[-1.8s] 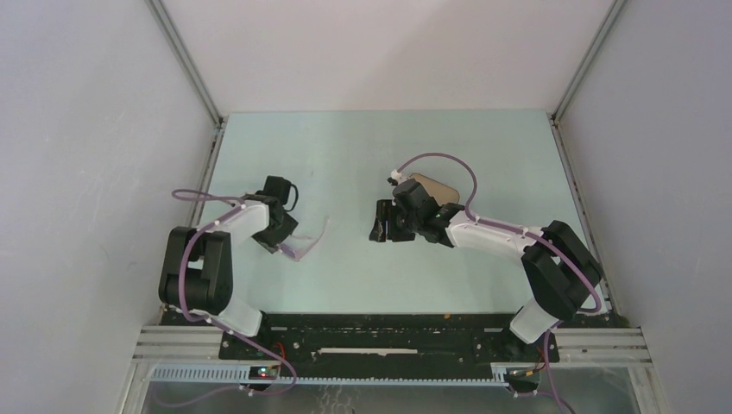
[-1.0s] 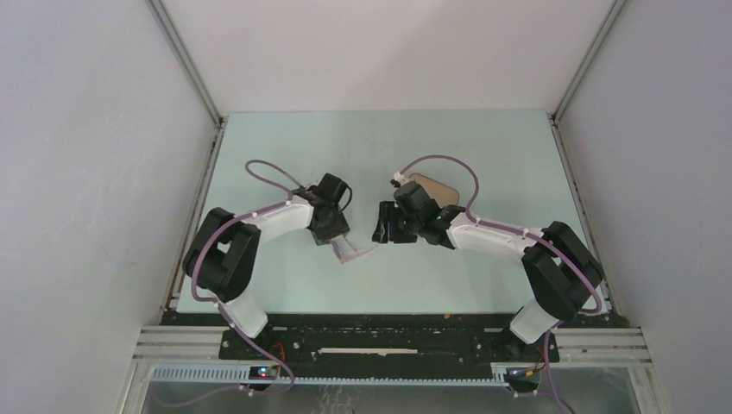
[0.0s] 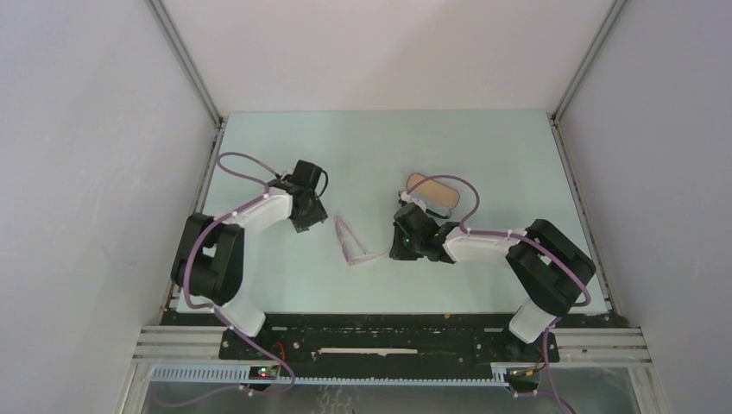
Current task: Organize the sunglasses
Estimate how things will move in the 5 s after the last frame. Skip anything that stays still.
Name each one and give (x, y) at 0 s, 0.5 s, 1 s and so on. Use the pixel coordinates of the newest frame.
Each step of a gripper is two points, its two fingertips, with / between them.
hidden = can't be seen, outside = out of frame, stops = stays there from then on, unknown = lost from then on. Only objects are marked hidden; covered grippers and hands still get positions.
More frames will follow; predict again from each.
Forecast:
robot's left gripper: (308, 227)/(321, 221) (323, 220)/(334, 216) (338, 221)/(350, 217) (349, 221)/(361, 218) (360, 220)/(374, 215) (347, 205)/(363, 198) (328, 238)/(343, 232) (345, 239)/(359, 236) (353, 236)/(367, 233) (342, 235)/(356, 232) (336, 234)/(350, 230)
robot's right gripper: (392, 255)/(393, 255) (390, 248)/(391, 248) (387, 245)/(387, 245) (383, 242)/(384, 242) (375, 243)/(376, 243) (379, 244)/(380, 244) (380, 248)/(381, 248) (371, 246)/(372, 246) (370, 246)/(371, 246) (380, 246)/(395, 247) (380, 242)/(399, 254)

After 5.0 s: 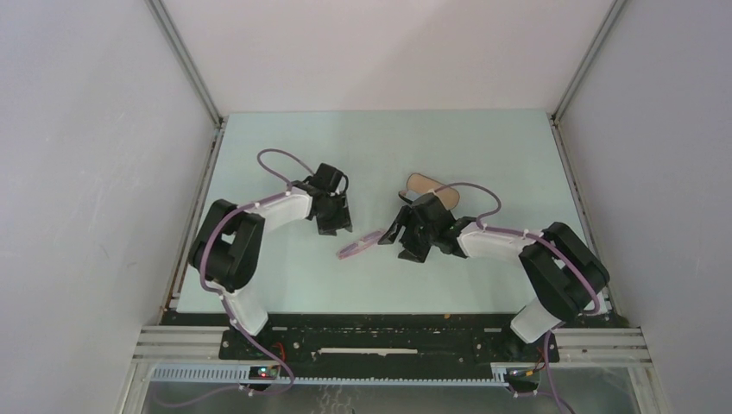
pink sunglasses with purple lenses: (360, 245) (365, 249) (365, 251) (366, 254) (370, 259) (369, 260) (369, 260) (369, 259) (368, 258) (406, 263) (445, 263)
robot's left gripper: (337, 234)/(351, 231) (369, 242)/(380, 238) (350, 244)/(361, 238) (347, 249)/(358, 244) (358, 260)/(367, 254) (328, 250)/(338, 243) (322, 252)/(332, 244) (320, 251)/(330, 244) (320, 245)/(333, 236) (340, 214)/(354, 207) (380, 195)/(394, 190)
robot's right gripper: (381, 242)/(399, 255) (378, 249)/(394, 262) (376, 249)/(392, 263) (375, 247)/(390, 260) (370, 246)/(385, 258) (366, 250)/(381, 260) (367, 252)/(380, 259) (367, 251)/(378, 256) (369, 251)/(376, 254) (405, 255)/(411, 258) (449, 258)/(453, 262)

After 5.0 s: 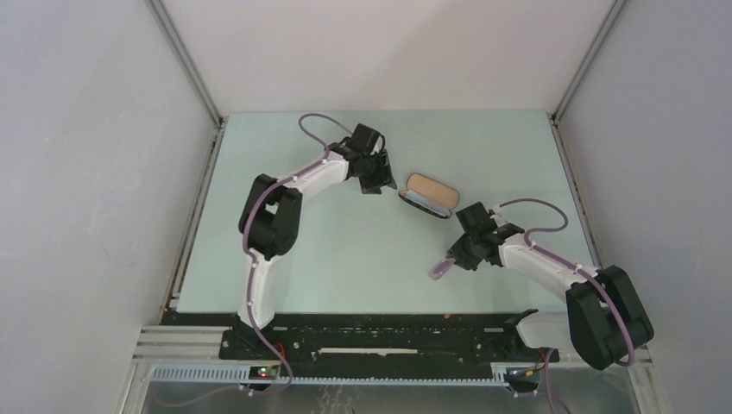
pink sunglasses with purple lenses: (448, 263) (454, 261) (459, 254) (460, 238) (455, 217) (445, 175) (436, 179) (426, 196) stops
robot's left gripper: (381, 192)/(395, 187) (391, 193)/(404, 189) (403, 231)/(417, 228) (401, 226)/(417, 224) (387, 217)/(406, 209) (391, 206)/(407, 195) (387, 214)/(404, 205) (368, 220)/(385, 212) (365, 224)/(382, 216) stops
robot's right gripper: (451, 258)/(455, 261) (457, 254)/(461, 258) (464, 250)/(467, 254) (462, 228)/(466, 231) (457, 213)/(461, 215) (443, 171)/(448, 171) (426, 182)/(430, 179) (422, 192)/(425, 189) (426, 194)/(428, 191) stops

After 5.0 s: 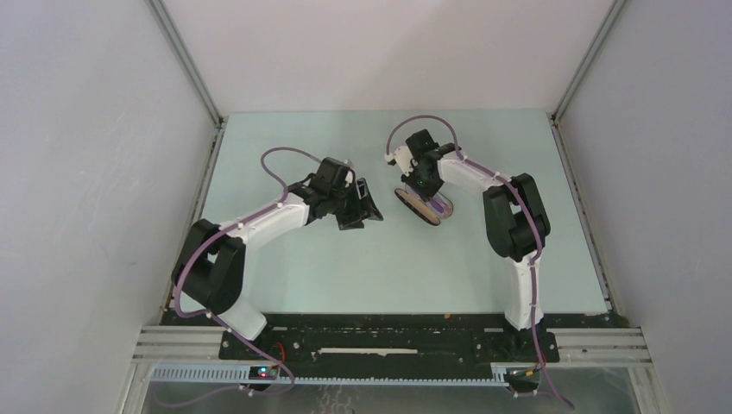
robot's left gripper: (364, 225)/(381, 218) (364, 225)/(381, 218) (364, 225)/(381, 218) (367, 222)/(384, 215) (392, 223)/(403, 217) (403, 214)/(412, 209) (400, 213)/(411, 207) (392, 209)/(403, 203) (384, 207)/(396, 202) (387, 216)/(395, 212) (392, 209)/(400, 206)
robot's right gripper: (426, 198)/(429, 195) (424, 200)/(431, 192) (424, 198)/(433, 189) (430, 179)/(441, 172) (439, 171)/(445, 171) (443, 178)/(445, 179) (437, 195)/(438, 196) (436, 206)/(438, 207) (441, 194)/(449, 199) (434, 194)/(439, 198) (433, 195)/(437, 199)

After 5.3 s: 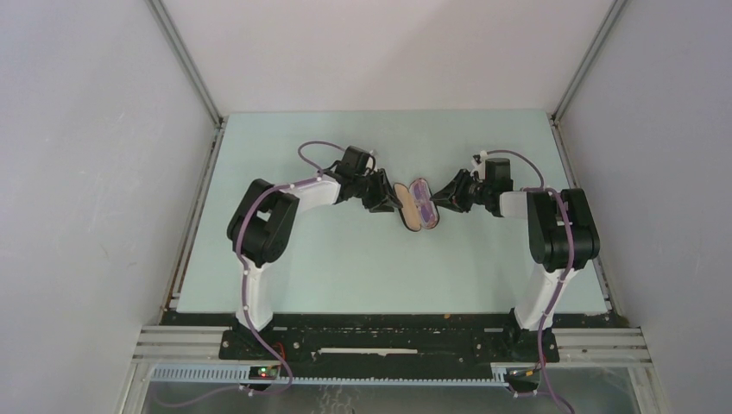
robot's left gripper: (394, 209)/(402, 205) (399, 206)/(404, 203) (402, 205)/(405, 203) (407, 202)/(410, 201) (410, 201)/(413, 200) (414, 202)/(417, 200) (419, 201)/(423, 199) (439, 196)/(445, 193) (430, 201)/(436, 199) (401, 208)/(426, 205) (399, 208)/(429, 209)
robot's right gripper: (433, 197)/(436, 201) (434, 198)/(435, 199) (433, 198)/(434, 198) (434, 195)/(435, 195) (435, 193)/(436, 194) (436, 191)/(437, 192) (435, 189)/(436, 190) (421, 206)/(422, 206) (425, 204)/(429, 207) (451, 187)/(462, 194) (449, 193)/(462, 201)

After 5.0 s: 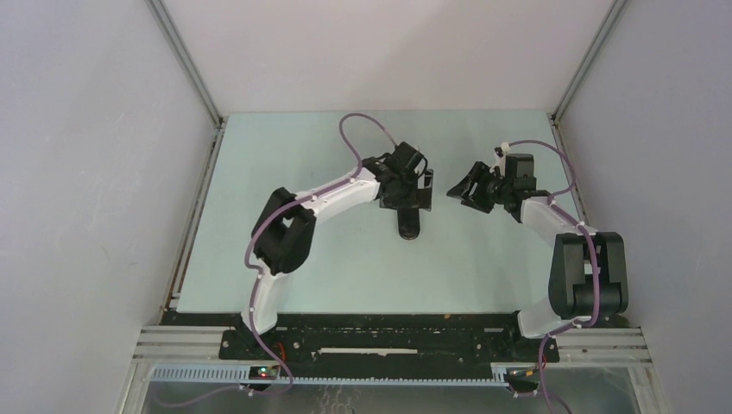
robot's left gripper: (399, 207)/(428, 208) (400, 218)/(428, 222) (401, 218)/(419, 223) (394, 217)/(420, 225) (395, 214)/(423, 225) (395, 215)/(421, 228) (409, 194)/(437, 204) (408, 196)/(436, 204) (414, 197)/(429, 202) (411, 197)/(439, 208) (399, 201)/(428, 214)
robot's right gripper: (449, 193)/(462, 201) (448, 192)/(461, 200) (447, 193)/(459, 201) (447, 194)/(458, 201) (446, 199)/(457, 206) (446, 198)/(456, 206) (454, 201)/(462, 210) (479, 202)/(485, 213) stops

